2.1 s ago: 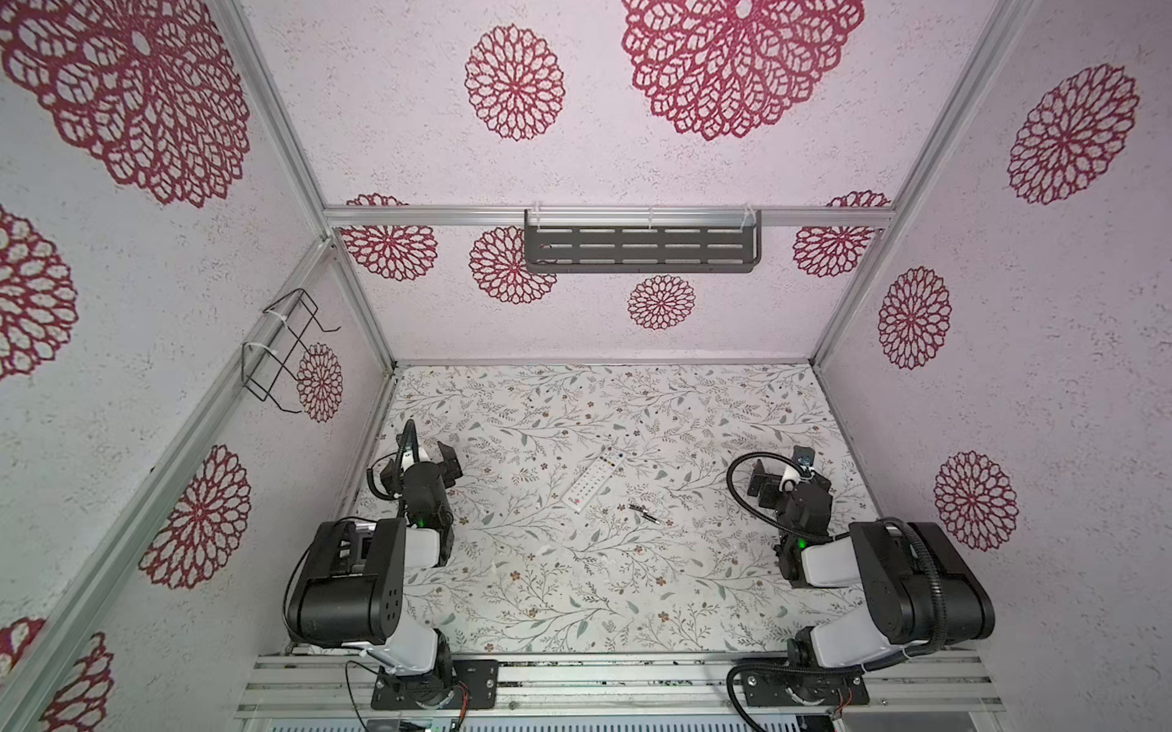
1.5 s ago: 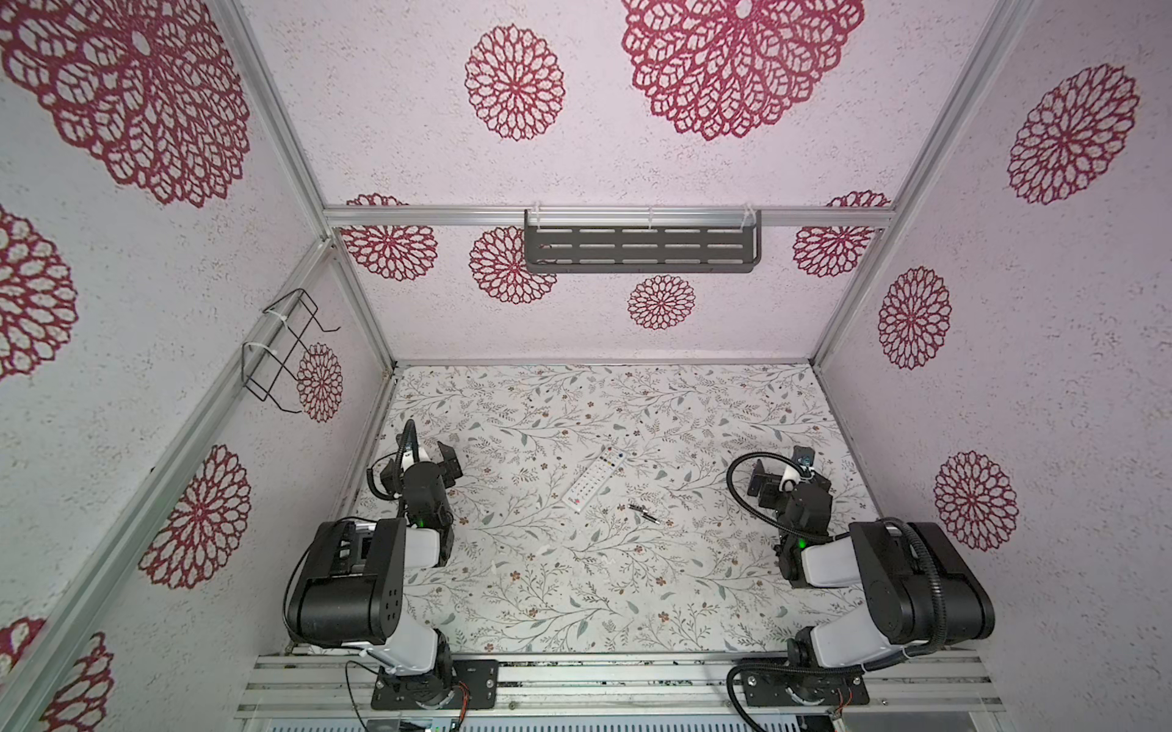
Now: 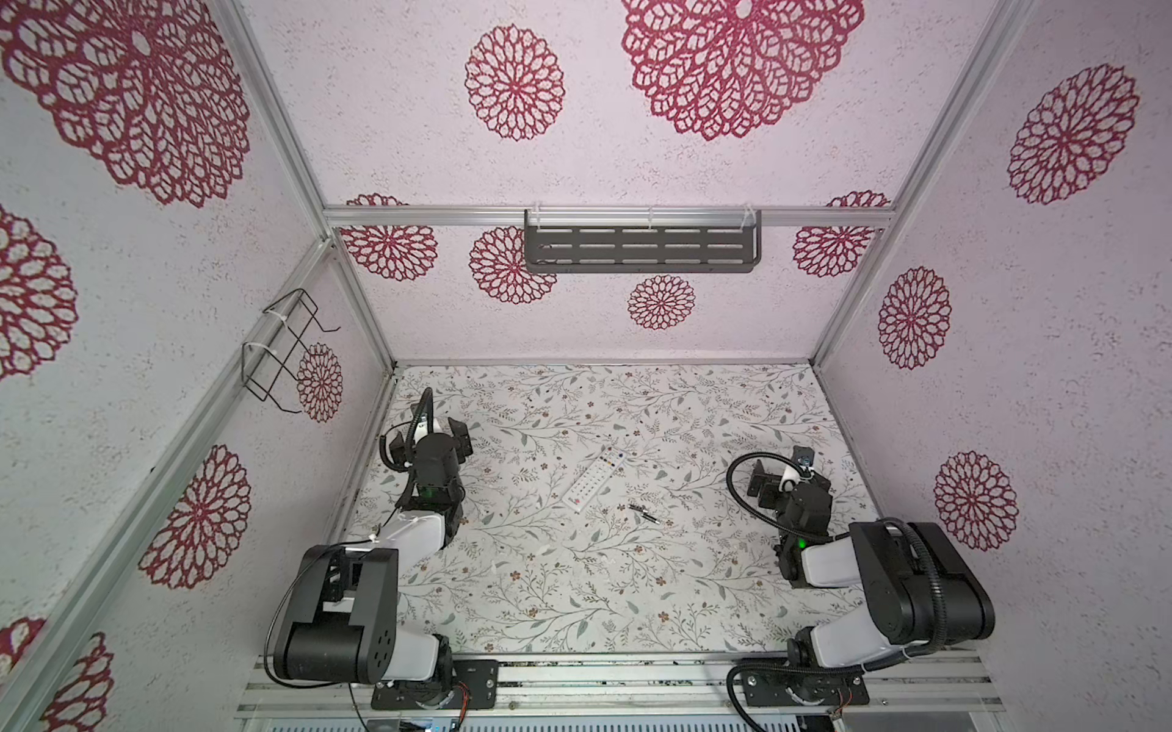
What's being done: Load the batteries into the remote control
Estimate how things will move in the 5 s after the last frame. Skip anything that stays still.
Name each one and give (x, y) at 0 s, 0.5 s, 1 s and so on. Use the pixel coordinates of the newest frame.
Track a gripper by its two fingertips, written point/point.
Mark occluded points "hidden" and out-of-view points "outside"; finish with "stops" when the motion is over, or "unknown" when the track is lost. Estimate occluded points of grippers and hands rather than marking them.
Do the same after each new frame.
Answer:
robot's left gripper: (400, 435)/(448, 421) (463, 424)/(511, 421) (547, 446)/(589, 460) (578, 449)/(615, 471) (573, 467)/(608, 491) (574, 477)/(607, 500) (575, 477)/(600, 492) (576, 475)/(597, 485) (569, 462)/(606, 476) (579, 457)/(613, 474) (582, 460)/(610, 477)
robot's right gripper: (758, 463)/(805, 470) (764, 446)/(812, 454) (738, 457)/(783, 463) (735, 472)/(780, 479) (733, 476)/(776, 481) (728, 476)/(770, 479) (723, 476)/(763, 478) (702, 481)/(735, 480) (684, 481)/(713, 480) stops

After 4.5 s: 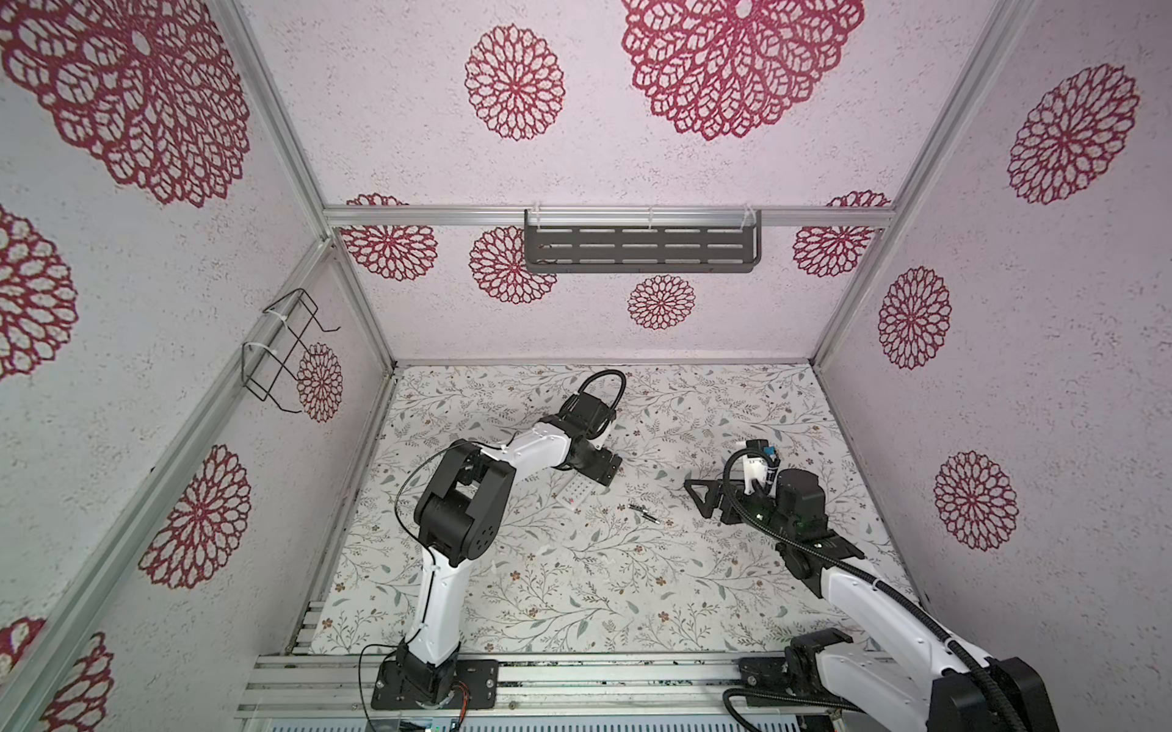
white remote control: (588, 483) (586, 482) (585, 480) (585, 475) (587, 465) (586, 453) (586, 450) (586, 454) (585, 463) (585, 471) (592, 476)
robot's left gripper: (579, 457)/(613, 474) (582, 460)/(610, 477) (592, 456)/(610, 468) (586, 457)/(605, 465) (589, 430)/(604, 435) (589, 419)/(597, 424) (596, 416)/(599, 421) (590, 414)/(598, 423) (534, 413)/(568, 412) (550, 444)/(584, 442) (567, 450)/(589, 448)
robot's right gripper: (685, 484)/(715, 484) (686, 485)/(717, 484) (689, 491)/(719, 490) (678, 497)/(705, 492) (635, 490)/(646, 479) (598, 486)/(598, 478) (578, 473)/(575, 464) (574, 472)/(573, 466) (574, 474)/(586, 469) (585, 508)/(600, 497) (583, 507)/(599, 495)

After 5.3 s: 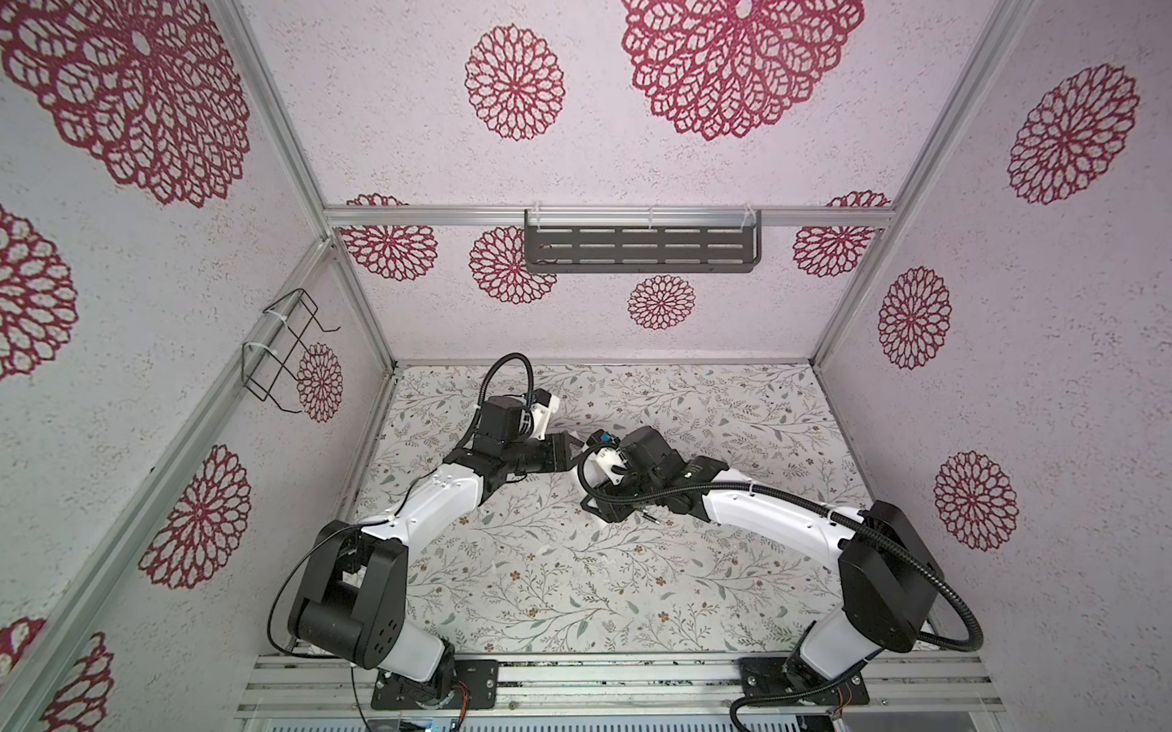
white remote control: (590, 478) (586, 478) (579, 476) (559, 474) (551, 490) (550, 503) (544, 490) (536, 482) (528, 478) stops
white battery cover: hidden hidden (590, 500) (569, 500) (560, 523) (565, 526) (563, 507) (556, 496) (548, 489) stops
robot's left gripper: (575, 452)/(590, 450) (586, 449)/(592, 449) (577, 445)/(582, 444) (553, 439)/(558, 437) (555, 457)/(560, 456) (546, 468)/(552, 467) (526, 461)/(532, 460) (518, 455)/(524, 454) (513, 453)/(520, 453) (507, 454)/(514, 453) (503, 457)/(510, 456)
robot's right gripper: (582, 506)/(598, 494) (584, 506)/(600, 494) (579, 505)/(600, 489) (591, 501)/(614, 479) (590, 526)/(604, 480) (565, 489)/(593, 472) (560, 485)/(590, 483) (550, 481)/(577, 484) (539, 478)/(563, 481) (534, 478)/(559, 481) (531, 481)/(554, 485)

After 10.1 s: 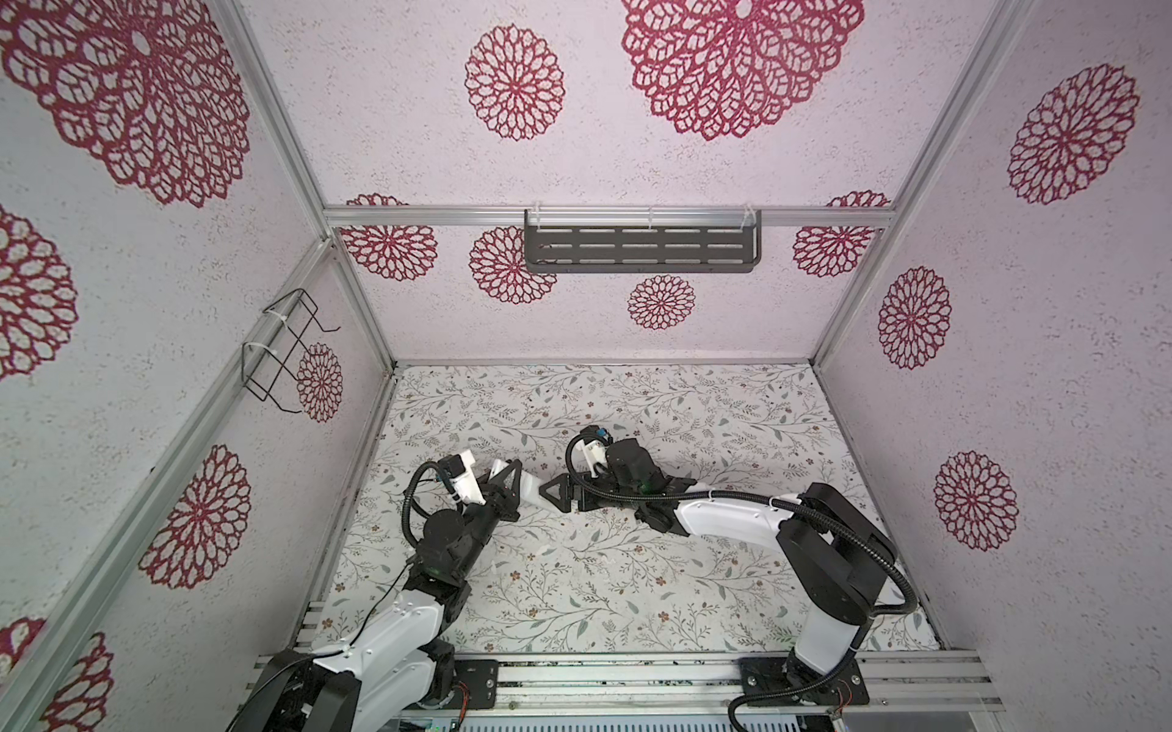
robot's right gripper: (541, 490)/(570, 485) (545, 489)/(573, 477) (572, 517)/(589, 480) (556, 512)/(571, 479) (549, 508)/(561, 481) (548, 504)/(558, 484) (543, 499)/(552, 480) (544, 495)/(550, 483) (544, 497)/(550, 486) (553, 485)/(559, 475) (593, 441)/(602, 437)

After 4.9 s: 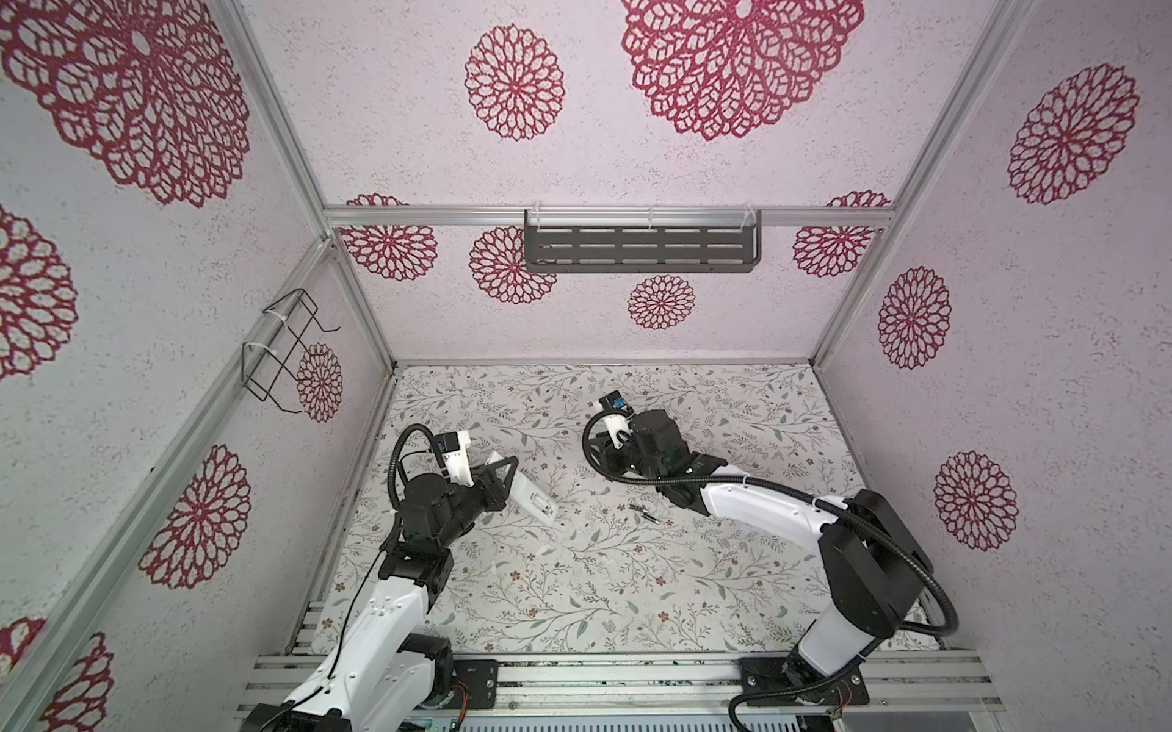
robot's right gripper: (587, 444)/(595, 438) (604, 460)/(613, 458) (609, 463)/(618, 461) (611, 465)/(625, 463) (627, 484)/(650, 479) (635, 501)/(654, 494) (638, 510)/(651, 503) (635, 509)/(645, 504) stops

